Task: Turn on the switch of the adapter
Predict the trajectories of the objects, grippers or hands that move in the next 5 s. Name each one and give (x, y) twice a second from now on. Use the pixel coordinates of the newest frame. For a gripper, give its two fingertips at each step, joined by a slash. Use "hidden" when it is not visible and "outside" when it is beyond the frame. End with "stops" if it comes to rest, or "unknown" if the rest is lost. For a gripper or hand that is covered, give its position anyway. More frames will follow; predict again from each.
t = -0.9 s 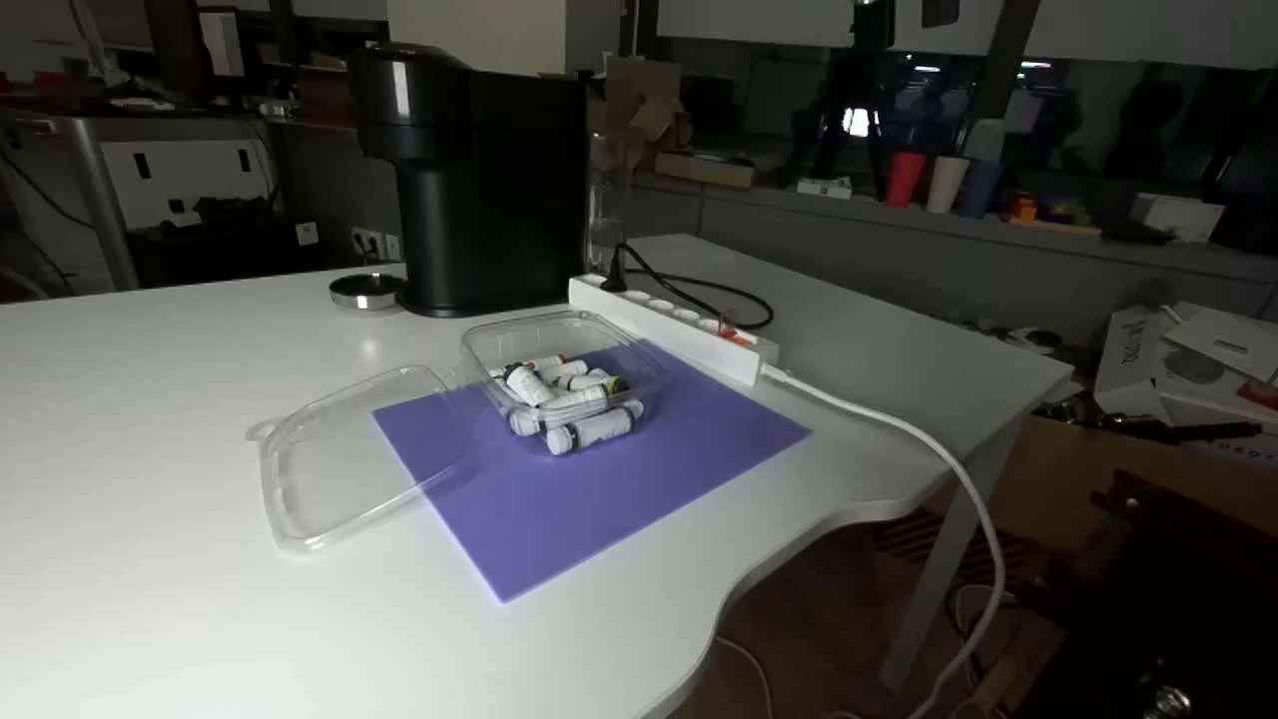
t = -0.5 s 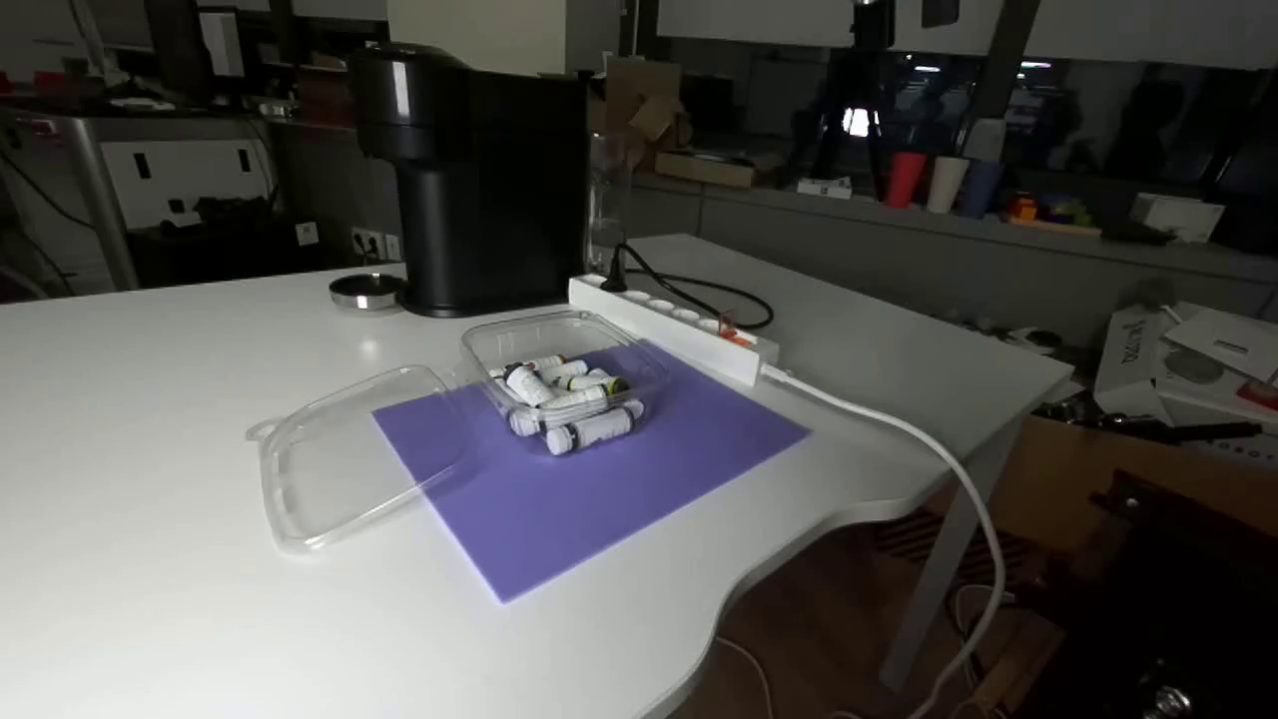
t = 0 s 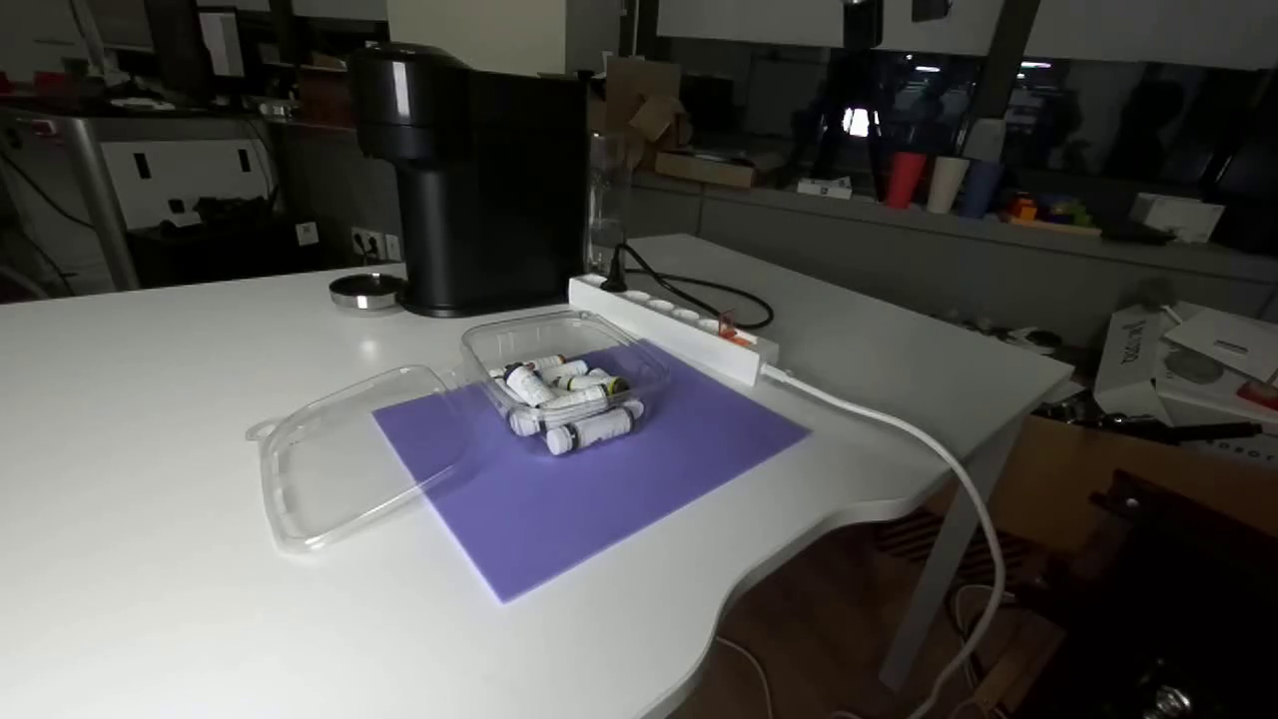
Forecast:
black robot gripper: (861, 46)/(929, 18) (783, 84)/(849, 53) (739, 170)/(798, 154) (753, 234)/(779, 226) (775, 262)/(785, 260) (765, 267)/(775, 266) (746, 295)/(756, 295) (738, 321)/(748, 321) (741, 330)/(751, 328) stops

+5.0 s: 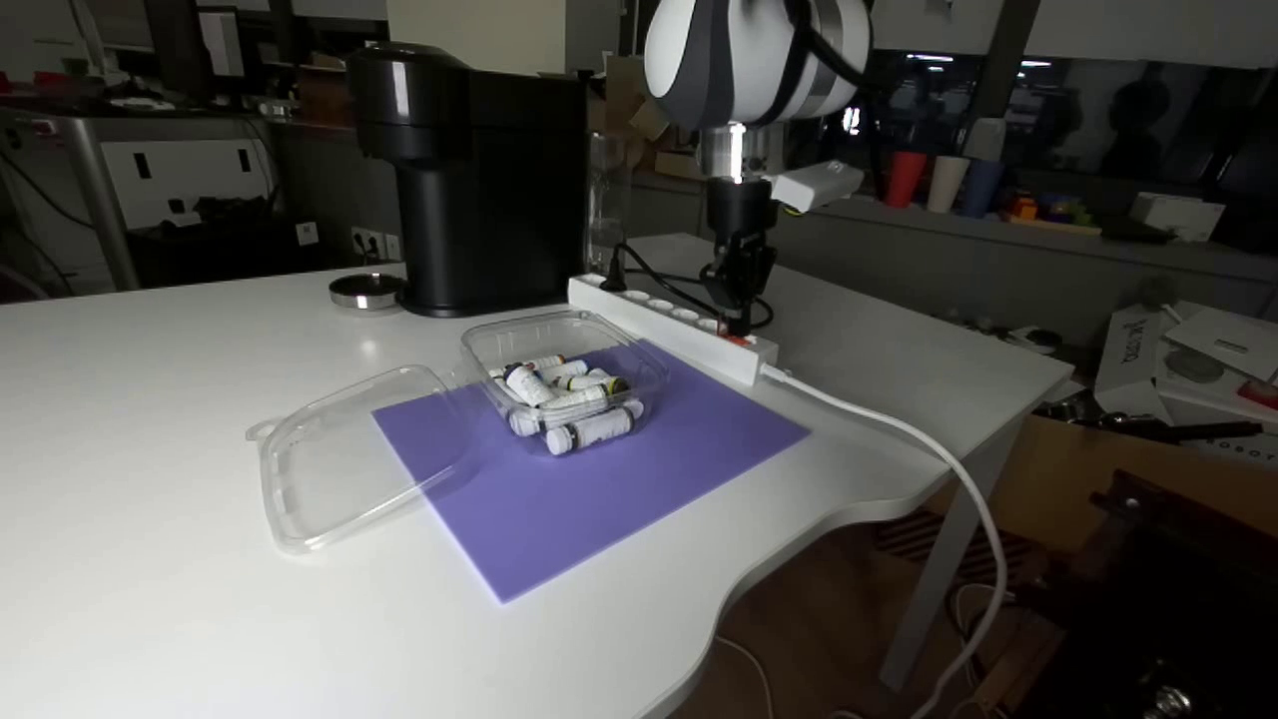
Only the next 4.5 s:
black robot gripper: (733, 336)/(743, 334) (733, 336)/(743, 334) (729, 339)/(739, 337) (725, 343)/(735, 341) (721, 347)/(731, 346) (709, 325)/(719, 323) (715, 271)/(728, 267) (730, 208)/(763, 198) (739, 153)/(806, 136) (739, 122)/(815, 102)

